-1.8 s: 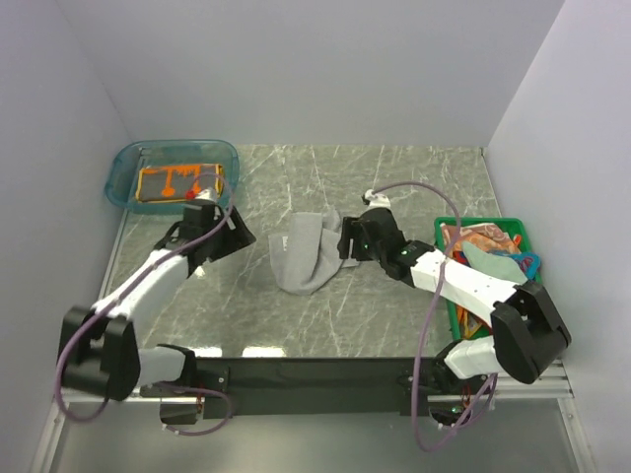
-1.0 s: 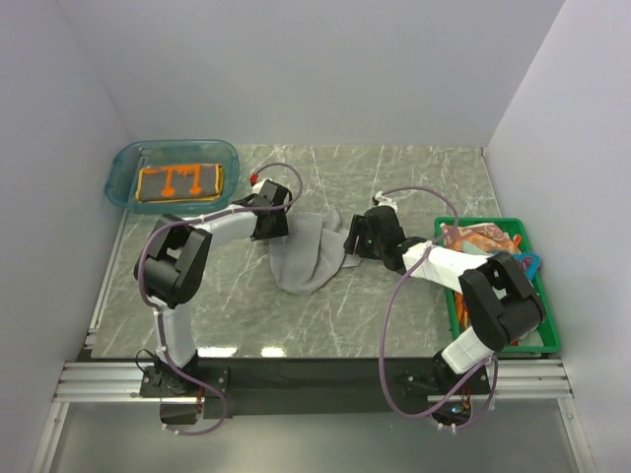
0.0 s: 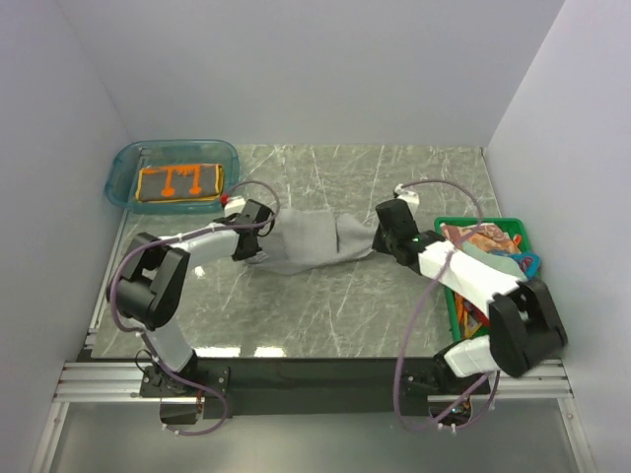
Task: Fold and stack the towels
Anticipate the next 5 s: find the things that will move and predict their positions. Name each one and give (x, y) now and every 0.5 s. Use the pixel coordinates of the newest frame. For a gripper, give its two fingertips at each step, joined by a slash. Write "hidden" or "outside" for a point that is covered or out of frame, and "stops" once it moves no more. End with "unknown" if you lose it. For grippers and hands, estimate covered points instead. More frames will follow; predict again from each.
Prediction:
grey panda towel: (312, 241) (315, 256) (318, 265) (320, 263) (320, 260) (322, 255) (325, 259) (317, 262) (314, 263) (316, 271) (318, 281)
robot's left gripper: (244, 253)/(244, 253) (217, 282)/(219, 281) (213, 262)/(236, 248) (258, 243)/(277, 237) (283, 201)/(307, 198) (267, 199)/(295, 194) (269, 225)/(290, 222) (279, 212)/(301, 212) (273, 196)/(299, 196) (269, 209)/(291, 208) (268, 236)/(289, 235)
robot's right gripper: (379, 241)/(379, 241) (377, 288)/(396, 292) (369, 275)/(385, 277) (364, 293)/(379, 293) (325, 325)/(341, 321) (352, 272)/(365, 272) (365, 280)/(375, 281) (339, 320)/(350, 319) (337, 264)/(345, 263) (328, 239)/(333, 238) (336, 258)/(340, 258)

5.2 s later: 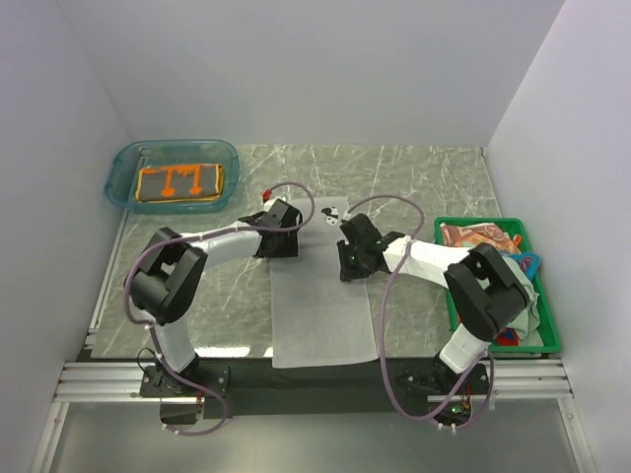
grey panda towel: (318, 286) (318, 286) (318, 286) (318, 286) (318, 286) (318, 286) (318, 286) (318, 280) (317, 262) (316, 245) (315, 239)
robot's left gripper: (267, 253)/(290, 251) (255, 209)/(281, 204) (254, 204)/(276, 201) (255, 207)/(277, 204) (255, 212)/(277, 208) (256, 212)/(277, 208) (260, 210)/(275, 208) (269, 206)/(269, 206) (268, 185)/(268, 185) (268, 143)/(268, 143) (267, 186)/(267, 186)
robot's right gripper: (342, 278)/(347, 277) (344, 200)/(359, 200) (343, 198)/(354, 197) (340, 201)/(351, 200) (343, 202)/(346, 201) (342, 205)/(342, 205) (343, 207)/(343, 207) (343, 207)/(343, 207) (351, 179)/(351, 179) (353, 137)/(353, 137) (358, 187)/(358, 187)

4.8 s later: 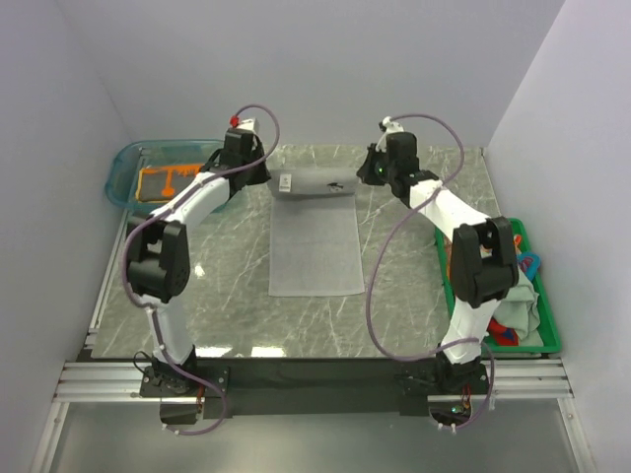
grey panda towel: (315, 234) (315, 249) (315, 252) (315, 255) (314, 257) (312, 245) (312, 244) (312, 248) stops
robot's left gripper: (268, 175)/(268, 175) (269, 226)/(269, 226) (269, 239)/(269, 239) (268, 264)/(268, 264) (268, 274)/(268, 274) (265, 255)/(265, 255) (263, 248)/(263, 248) (266, 259)/(266, 259) (268, 271)/(268, 271) (266, 269)/(266, 269) (264, 256)/(264, 256)
robot's right gripper: (357, 173)/(357, 173) (360, 218)/(360, 218) (361, 231)/(361, 231) (361, 255)/(361, 255) (358, 270)/(358, 270) (356, 259)/(356, 259) (358, 247)/(358, 247) (362, 249)/(362, 249) (362, 265)/(362, 265) (361, 263)/(361, 263) (361, 250)/(361, 250)

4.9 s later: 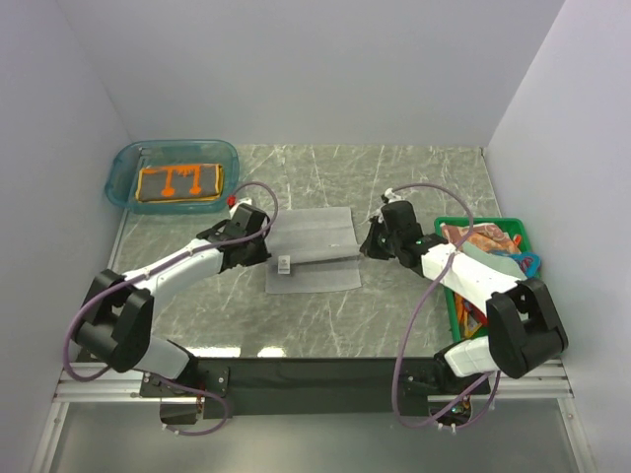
robot's left gripper: (264, 256)/(264, 256) (265, 270)/(265, 270) (265, 272)/(265, 272) (264, 259)/(264, 259) (264, 275)/(264, 275) (249, 280)/(273, 272) (249, 262)/(272, 254) (246, 274)/(265, 267) (263, 251)/(277, 246) (278, 226)/(282, 224) (278, 206)/(282, 205)
robot's right gripper: (362, 249)/(362, 249) (360, 266)/(360, 266) (360, 272)/(360, 272) (361, 256)/(361, 256) (361, 277)/(361, 277) (354, 281)/(365, 281) (324, 268)/(333, 264) (325, 305)/(326, 305) (333, 268)/(343, 265) (336, 235)/(337, 235) (343, 211)/(343, 212)

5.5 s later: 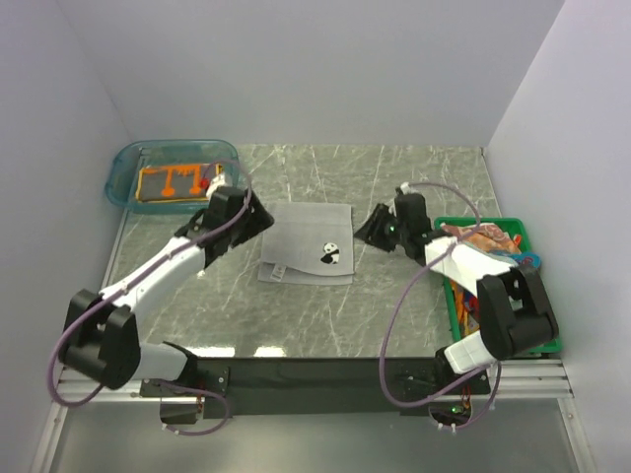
robot's left gripper: (249, 233)/(272, 219) (258, 264)/(272, 253) (265, 270)/(265, 269) (266, 269)/(266, 269) (266, 269)/(266, 269) (266, 269)/(266, 269) (266, 269)/(266, 269) (264, 269)/(264, 269) (261, 248)/(262, 248) (260, 276)/(260, 276) (260, 275)/(261, 275)
robot's right gripper: (354, 234)/(364, 239) (353, 260)/(361, 266) (348, 264)/(355, 270) (348, 269)/(353, 273) (344, 266)/(349, 270) (344, 262)/(349, 266) (342, 264)/(347, 269) (346, 269)/(346, 269) (347, 249)/(347, 249) (347, 280)/(347, 280) (347, 274)/(347, 274)

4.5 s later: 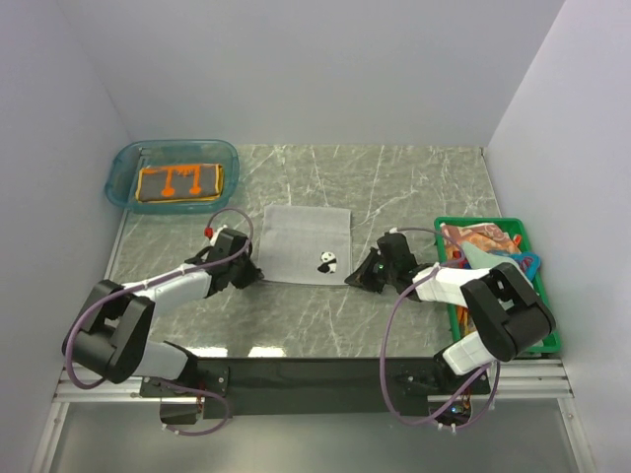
robot's left gripper: (260, 275)/(261, 275) (260, 274)/(261, 274) (261, 253)/(262, 253) (264, 274)/(265, 273) (263, 277)/(270, 273) (249, 273)/(266, 262) (264, 276)/(267, 275) (266, 291)/(281, 284) (270, 236)/(275, 232) stops
robot's right gripper: (347, 280)/(347, 280) (346, 272)/(346, 272) (347, 252)/(347, 252) (349, 273)/(349, 273) (355, 269)/(358, 270) (348, 257)/(351, 258) (333, 270)/(336, 272) (343, 257)/(352, 261) (296, 203)/(308, 210) (291, 211)/(302, 220) (313, 197)/(322, 210)

